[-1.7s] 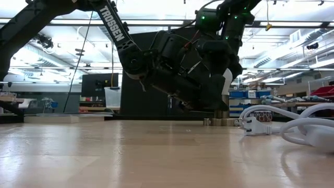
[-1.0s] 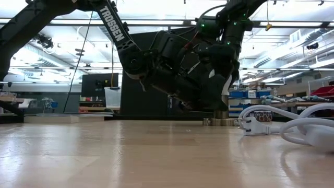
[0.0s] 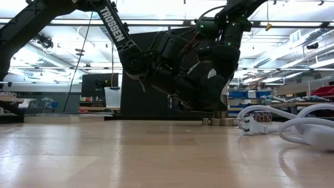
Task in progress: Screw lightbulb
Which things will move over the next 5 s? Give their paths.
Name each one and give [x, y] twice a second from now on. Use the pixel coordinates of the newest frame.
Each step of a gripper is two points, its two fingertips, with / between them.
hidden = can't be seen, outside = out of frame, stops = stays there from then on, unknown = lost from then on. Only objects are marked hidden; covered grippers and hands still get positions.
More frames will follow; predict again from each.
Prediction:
robot's right gripper: [217, 93]/[217, 96] [224, 94]/[212, 95] [224, 93]/[213, 93] [220, 73]/[214, 80] [212, 77]/[225, 84] [209, 85]/[225, 93] [212, 93]/[226, 100] [212, 94]/[222, 99] [219, 93]/[214, 97] [219, 93]/[206, 92] [208, 77]/[204, 82]

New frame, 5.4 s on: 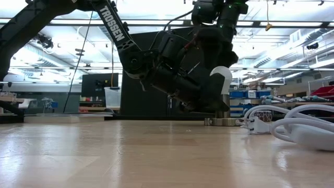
robot's left gripper: [219, 115]/[228, 113] [218, 115]/[227, 113] [218, 116]/[227, 113] [218, 116]/[227, 113] [218, 116]/[227, 113] [218, 116]/[227, 113] [219, 116]/[228, 114] [218, 116]/[227, 114] [220, 116]/[229, 114] [222, 110]/[235, 105] [223, 113]/[233, 110]
robot's right gripper: [206, 72]/[216, 80] [211, 85]/[224, 94] [211, 94]/[220, 100] [217, 94]/[219, 99] [219, 93]/[205, 92] [216, 86]/[206, 87] [211, 71]/[219, 78] [215, 85]/[227, 92] [219, 91]/[229, 97] [218, 91]/[228, 98] [216, 90]/[226, 98]

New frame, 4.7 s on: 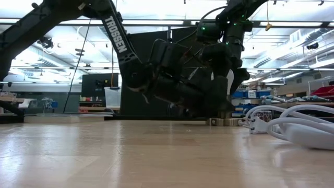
robot's right gripper: [218, 91]/[227, 98] [214, 90]/[224, 97] [215, 92]/[224, 98] [216, 93]/[223, 97] [220, 92]/[217, 96] [226, 94]/[210, 94] [219, 83]/[211, 88] [214, 74]/[224, 82] [222, 82]/[233, 88] [249, 84]/[253, 85] [224, 78]/[229, 85]

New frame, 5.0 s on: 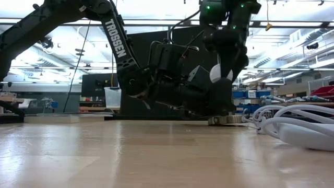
white lightbulb: [222, 80] [222, 81] [223, 80] [222, 80] [222, 80] [222, 79] [221, 86] [216, 102] [216, 107] [215, 112] [217, 113]
robot's left gripper: [226, 113]/[235, 110] [225, 113]/[234, 111] [224, 112]/[234, 110] [224, 112]/[234, 110] [225, 112]/[234, 110] [225, 112]/[234, 110] [224, 112]/[234, 110] [224, 112]/[234, 110] [221, 116]/[232, 112] [222, 114]/[237, 106] [228, 108]/[243, 98]
robot's right gripper: [224, 78]/[229, 85] [240, 88]/[243, 83] [229, 70]/[230, 75] [224, 81]/[227, 86] [221, 88]/[227, 91] [243, 89]/[246, 88] [228, 83]/[230, 88] [240, 94]/[245, 91] [248, 97]/[253, 97] [243, 94]/[249, 97] [236, 90]/[247, 96]

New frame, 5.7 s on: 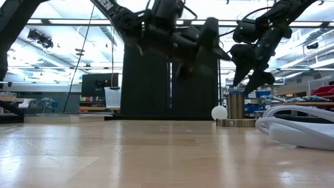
white lightbulb: [220, 113] [220, 113] [220, 113] [220, 113] [221, 113] [222, 113] [222, 112] [220, 111] [207, 112] [195, 113] [181, 114]
robot's left gripper: [217, 76]/[230, 62] [202, 72]/[209, 60] [196, 64]/[203, 55] [182, 51]/[189, 43] [169, 49]/[176, 43] [168, 49]/[175, 43] [169, 49]/[175, 43] [170, 46]/[177, 39] [166, 46]/[174, 41] [154, 29]/[163, 26] [153, 18]/[161, 14]
robot's right gripper: [234, 86]/[243, 95] [229, 67]/[243, 78] [226, 78]/[241, 87] [212, 89]/[226, 94] [210, 101]/[224, 103] [213, 115]/[227, 115] [215, 115]/[230, 116] [210, 118]/[224, 118] [195, 116]/[207, 119] [187, 113]/[196, 117] [171, 103]/[178, 110]

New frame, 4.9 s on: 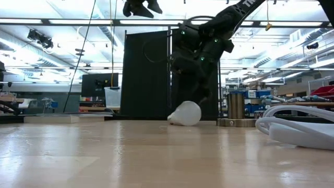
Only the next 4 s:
white lightbulb: [185, 114] [166, 114] [147, 114] [128, 113] [128, 113] [128, 113] [128, 113] [130, 113] [143, 113]
robot's left gripper: [152, 19]/[160, 15] [154, 20]/[162, 17] [161, 20]/[167, 13] [164, 13]/[168, 4] [177, 23]/[183, 14] [179, 18]/[185, 8] [179, 18]/[185, 8] [177, 20]/[183, 11] [174, 29]/[180, 20]
robot's right gripper: [176, 107]/[183, 113] [162, 96]/[168, 104] [180, 63]/[184, 74] [223, 36]/[225, 48] [265, 42]/[264, 57] [270, 29]/[266, 46] [267, 33]/[263, 46] [267, 33]/[263, 46] [268, 41]/[264, 53]

